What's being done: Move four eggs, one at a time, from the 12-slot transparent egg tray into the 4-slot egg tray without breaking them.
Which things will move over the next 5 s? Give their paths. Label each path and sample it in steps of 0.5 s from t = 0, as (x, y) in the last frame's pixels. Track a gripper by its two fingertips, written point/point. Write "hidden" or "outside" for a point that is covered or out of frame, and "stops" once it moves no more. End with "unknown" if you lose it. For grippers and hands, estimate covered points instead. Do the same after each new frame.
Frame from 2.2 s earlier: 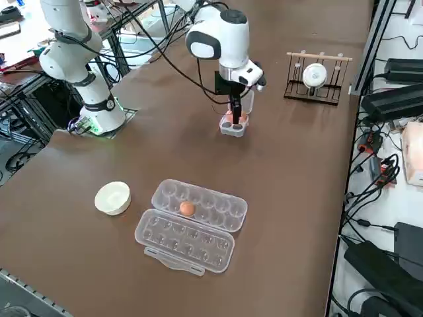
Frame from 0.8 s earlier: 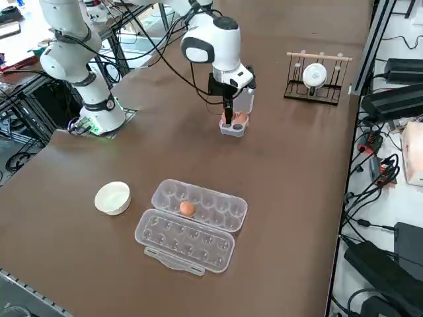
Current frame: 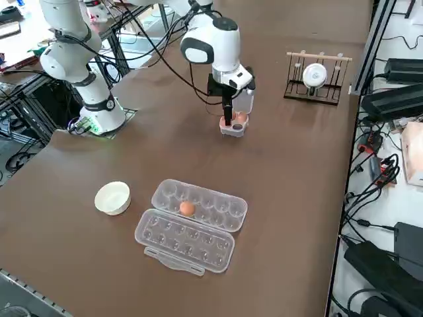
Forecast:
gripper: (228, 125)/(227, 109) (228, 128)/(227, 112) (218, 141)/(217, 122) (202, 161)/(196, 141) (194, 181)/(181, 163) (195, 194)/(177, 179) (196, 199)/(176, 186) (196, 204)/(175, 192) (196, 213)/(175, 201) stops

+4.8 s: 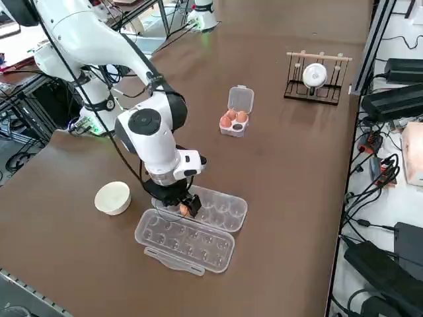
brown egg: (187, 208) (187, 208) (187, 208) (187, 208) (187, 206) (188, 198) (189, 190) (201, 162) (214, 142) (229, 126) (240, 114)
gripper: (194, 215)/(176, 204) (194, 214)/(177, 204) (194, 214)/(178, 204) (194, 214)/(181, 206) (194, 214)/(182, 206) (197, 210)/(185, 202) (196, 196)/(184, 187) (204, 168)/(194, 156) (223, 140)/(216, 128) (233, 127)/(228, 115) (244, 117)/(241, 106)

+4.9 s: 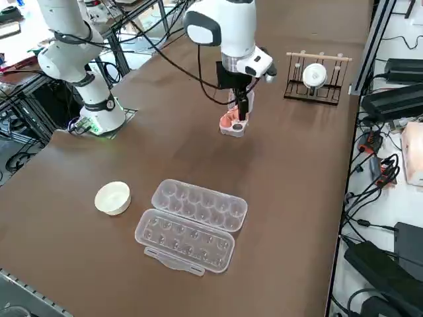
brown egg: (240, 114) (240, 115) (239, 117) (239, 119) (238, 121) (237, 122) stops
gripper: (242, 118)/(239, 107) (246, 116)/(246, 106) (243, 120)/(243, 110) (240, 123)/(240, 113) (239, 124)/(239, 115) (238, 126)/(238, 116) (238, 127)/(238, 112) (239, 126)/(239, 110) (241, 113)/(242, 97) (229, 92)/(234, 76) (212, 69)/(220, 53)

